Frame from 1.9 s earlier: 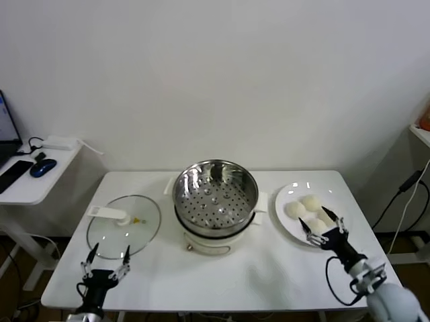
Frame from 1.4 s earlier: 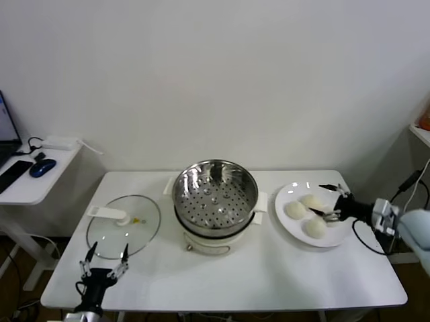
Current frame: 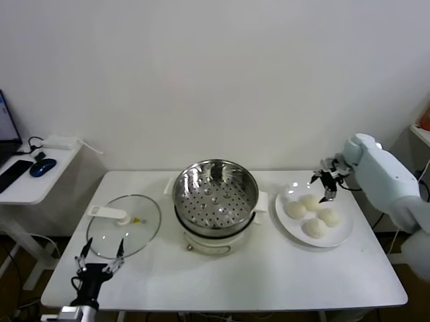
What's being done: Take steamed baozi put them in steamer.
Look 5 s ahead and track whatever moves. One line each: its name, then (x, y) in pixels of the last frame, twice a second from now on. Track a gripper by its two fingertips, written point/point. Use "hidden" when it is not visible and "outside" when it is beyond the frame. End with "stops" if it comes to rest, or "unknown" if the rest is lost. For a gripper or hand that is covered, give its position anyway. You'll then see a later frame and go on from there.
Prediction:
white baozi: (311, 203) (311, 203) (311, 203) (311, 202) (311, 201) (301, 180) (289, 155) (254, 155) (225, 168) (215, 178) (212, 181)
robot's right gripper: (311, 185)/(318, 205) (309, 190)/(315, 210) (309, 192)/(315, 212) (310, 194)/(314, 210) (309, 191)/(315, 207) (304, 167)/(314, 183) (276, 142)/(292, 157) (235, 152)/(255, 161) (209, 167)/(229, 170) (203, 176)/(223, 177) (201, 180)/(223, 181)

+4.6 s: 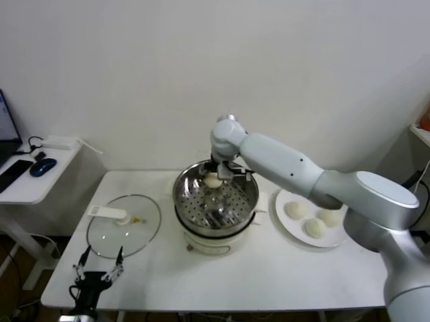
white baozi: (296, 210) (296, 210) (296, 210) (296, 210) (296, 210) (296, 210) (296, 210) (296, 210) (296, 210) (292, 200) (286, 184)
robot's right gripper: (203, 177)/(223, 178) (200, 180)/(223, 181) (205, 171)/(229, 173) (254, 157)/(274, 173) (295, 173)/(304, 194) (302, 189)/(307, 210) (299, 196)/(303, 216) (294, 199)/(297, 219) (294, 201)/(297, 219) (295, 202)/(297, 218) (293, 190)/(297, 205)

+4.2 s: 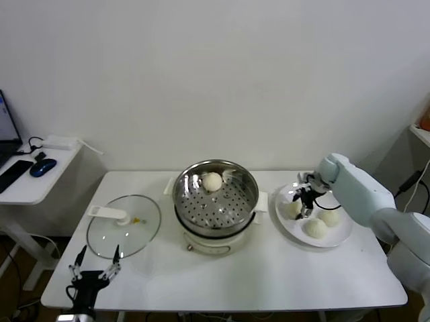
white baozi: (296, 210) (289, 193) (283, 177) (271, 166) (237, 178) (203, 190) (195, 198) (193, 202) stops
robot's left gripper: (86, 242)/(118, 241) (85, 243)/(117, 242) (85, 241)/(117, 240) (90, 238)/(122, 238) (92, 234)/(124, 234) (89, 236)/(121, 236) (89, 237)/(121, 237) (89, 238)/(121, 238) (88, 238)/(121, 238) (90, 237)/(122, 237) (94, 235)/(126, 235)
robot's right gripper: (294, 202)/(297, 218) (295, 201)/(298, 216) (290, 176)/(294, 192) (261, 150)/(265, 168) (217, 163)/(221, 181) (195, 183)/(199, 201) (193, 191)/(197, 208) (191, 190)/(196, 211) (199, 184)/(206, 205) (252, 170)/(264, 192) (304, 190)/(317, 212)

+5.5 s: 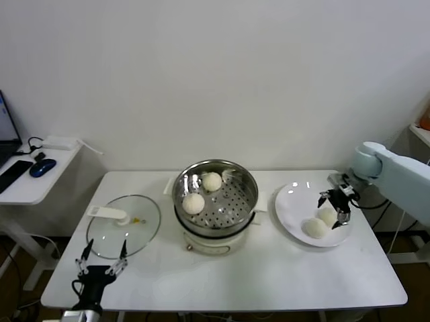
white baozi: (315, 227) (315, 227) (314, 227) (314, 227) (313, 227) (304, 201) (282, 178) (243, 175) (219, 195) (218, 211) (219, 217)
robot's left gripper: (93, 236)/(125, 236) (92, 237)/(124, 237) (91, 238)/(123, 238) (91, 237)/(123, 237) (91, 236)/(123, 236) (93, 234)/(125, 234) (94, 232)/(126, 233) (91, 229)/(123, 230) (88, 226)/(121, 227) stops
robot's right gripper: (321, 208)/(334, 229) (319, 214)/(331, 235) (311, 216)/(322, 237) (310, 217)/(320, 236) (310, 217)/(319, 234) (303, 197)/(317, 213) (268, 165)/(290, 175) (223, 171)/(247, 174) (205, 199)/(229, 196) (209, 211)/(232, 207) (210, 217)/(233, 212)

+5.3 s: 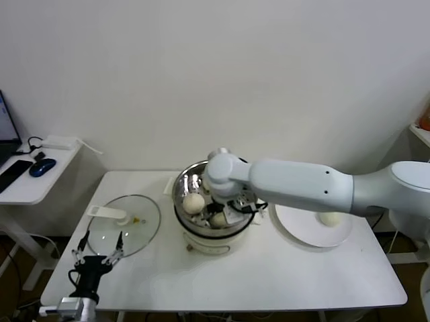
white baozi: (329, 217) (329, 217) (329, 217) (329, 217) (329, 217) (329, 217) (329, 217) (329, 217) (328, 214) (323, 201) (303, 178)
robot's right gripper: (208, 217)/(234, 211) (209, 201)/(236, 198) (248, 177)/(272, 191) (308, 177)/(321, 199) (340, 194)/(351, 216) (336, 200)/(345, 222) (327, 204)/(336, 225) (327, 206)/(336, 226) (328, 208)/(335, 224) (324, 194)/(330, 211) (301, 166)/(308, 183)

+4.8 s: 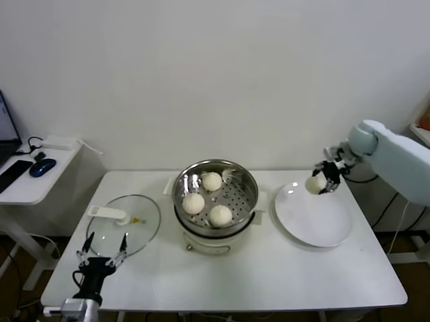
white baozi: (316, 184) (283, 169) (258, 179) (238, 189) (236, 195) stops
robot's left gripper: (94, 229)/(125, 230) (99, 224)/(131, 227) (99, 221)/(131, 224) (99, 224)/(130, 227) (99, 225)/(130, 227) (99, 224)/(130, 227) (100, 223)/(131, 226) (98, 221)/(130, 224) (99, 221)/(131, 223) (101, 220)/(133, 222) (97, 222)/(129, 224)
robot's right gripper: (313, 176)/(319, 193) (280, 160)/(288, 178) (245, 165)/(253, 182) (237, 180)/(245, 197) (235, 186)/(243, 202) (232, 184)/(241, 204) (233, 179)/(242, 199) (241, 165)/(249, 186) (252, 147)/(253, 171) (269, 131)/(257, 154) (292, 148)/(270, 162)

